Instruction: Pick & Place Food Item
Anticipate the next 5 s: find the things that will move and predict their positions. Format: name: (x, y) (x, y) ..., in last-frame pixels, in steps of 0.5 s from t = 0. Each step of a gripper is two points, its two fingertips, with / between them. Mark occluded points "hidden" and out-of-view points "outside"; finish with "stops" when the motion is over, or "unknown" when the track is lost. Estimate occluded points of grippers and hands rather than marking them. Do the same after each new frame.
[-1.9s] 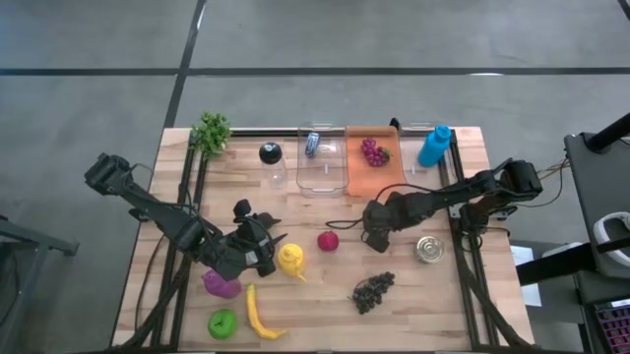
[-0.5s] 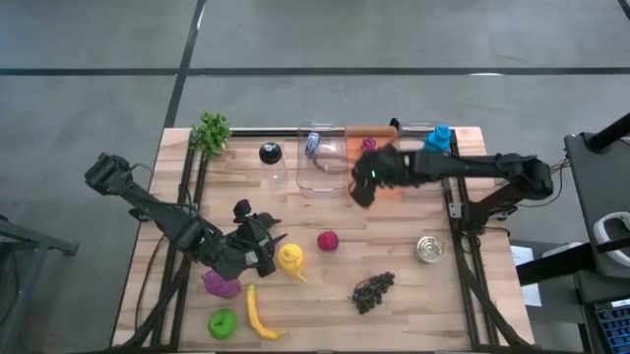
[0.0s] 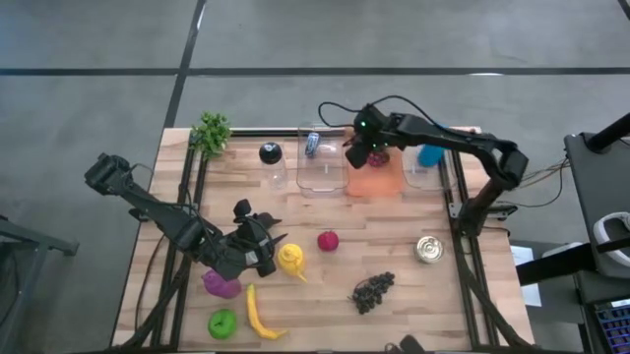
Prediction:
robot's right gripper: (356, 151)/(365, 143) (353, 155)/(362, 147) (350, 153)/(360, 145) (349, 153)/(361, 143) (343, 154)/(354, 141) (350, 198)/(355, 183) (369, 246)/(369, 233) (398, 258)/(401, 246) (410, 253)/(418, 244) (416, 248)/(418, 245) (421, 245)/(421, 245)

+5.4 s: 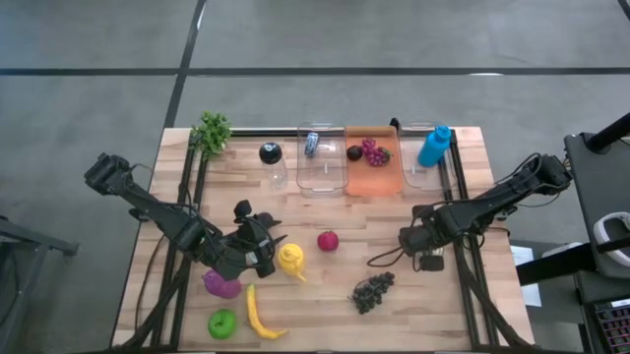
robot's right gripper: (419, 243)/(419, 243) (416, 242)/(416, 242) (410, 246)/(410, 246) (405, 249)/(405, 249) (398, 251)/(398, 251) (406, 241)/(406, 241) (421, 227)/(421, 227) (420, 227)/(421, 226) (419, 231)/(426, 221) (423, 238)/(436, 224) (428, 238)/(441, 224)

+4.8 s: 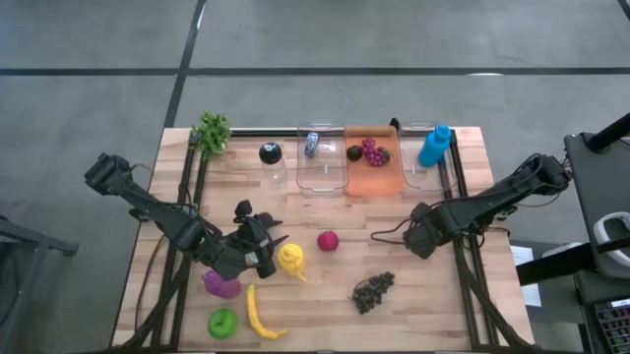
labelled tin can: hidden hidden hidden hidden hidden hidden (351, 206) (342, 206) (338, 213) (338, 218) (337, 219)
robot's left gripper: (283, 222)/(289, 235) (283, 222)/(289, 235) (283, 222)/(289, 235) (283, 222)/(289, 235) (284, 222)/(289, 235) (287, 214)/(293, 228) (290, 207)/(296, 220) (295, 199)/(304, 219) (315, 205)/(321, 228) (322, 207)/(327, 231) (328, 210)/(332, 233)
robot's right gripper: (429, 238)/(442, 223) (423, 240)/(435, 227) (417, 243)/(428, 231) (415, 241)/(422, 233) (392, 230)/(398, 220) (364, 214)/(368, 202) (352, 210)/(355, 197) (341, 210)/(343, 197) (338, 217)/(340, 203) (339, 223)/(339, 209) (339, 227)/(338, 213)

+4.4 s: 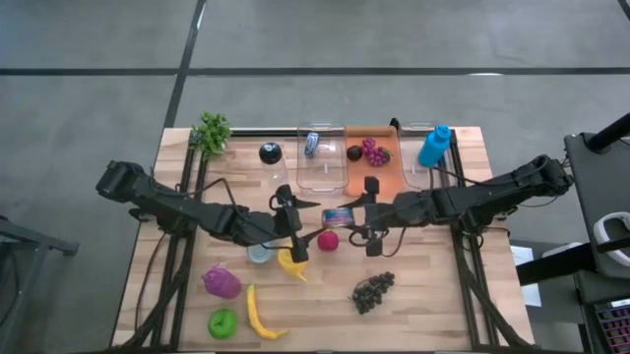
labelled tin can: (338, 217) (337, 219) (337, 220) (337, 221) (338, 222) (338, 223) (336, 223) (333, 198) (325, 157) hidden hidden
robot's left gripper: (320, 205)/(327, 228) (326, 210)/(330, 233) (332, 214)/(334, 235) (332, 217)/(334, 232) (332, 218)/(334, 233) (332, 218)/(334, 233) (331, 218)/(333, 233) (326, 197)/(331, 211) (320, 152)/(329, 163) (322, 138)/(333, 145) (325, 138)/(336, 142)
robot's right gripper: (339, 223)/(339, 209) (339, 227)/(338, 213) (339, 227)/(338, 213) (339, 227)/(338, 212) (339, 230)/(337, 209) (341, 237)/(337, 211) (348, 235)/(343, 207) (373, 230)/(368, 201) (377, 223)/(374, 195) stops

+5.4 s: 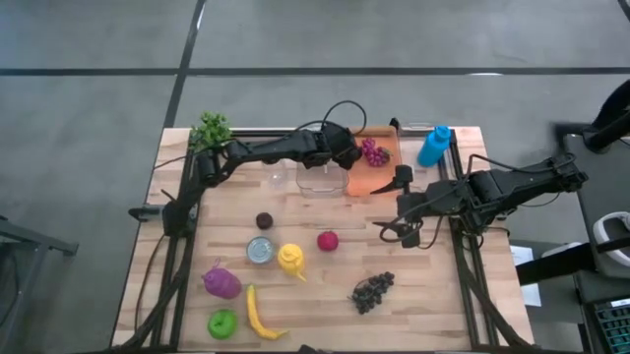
robot's left gripper: (325, 142)/(335, 147) (321, 145)/(332, 149) (320, 145)/(332, 149) (320, 144)/(333, 149) (320, 124)/(334, 134) (317, 134)/(331, 148) (314, 167)/(325, 183) (308, 200)/(317, 217) (304, 224)/(311, 241) (302, 230)/(310, 247) (302, 231)/(310, 249)
robot's right gripper: (374, 222)/(372, 195) (374, 223)/(371, 195) (374, 222)/(371, 195) (374, 223)/(371, 195) (375, 222)/(373, 195) (375, 231)/(370, 205) (382, 255)/(375, 231) (375, 275)/(369, 252) (370, 296)/(360, 275) (364, 302)/(357, 288) (364, 299)/(360, 290)

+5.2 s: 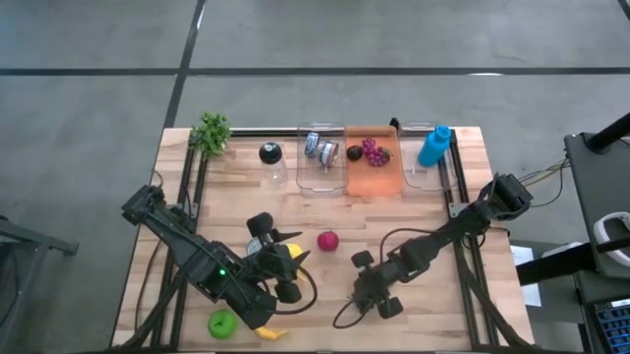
black grape bunch: (372, 292) (371, 293) (367, 263) (362, 232) (371, 198) (384, 162) (397, 127) (399, 123) (390, 122) (386, 125) (388, 129)
robot's right gripper: (362, 298)/(359, 292) (361, 295)/(361, 295) (360, 283)/(360, 283) (364, 235)/(364, 235) (381, 165)/(381, 165) (393, 132)/(393, 132) (398, 123)/(398, 123) (399, 119)/(399, 119) (387, 118)/(387, 118) (388, 121)/(388, 121) (388, 128)/(388, 128)

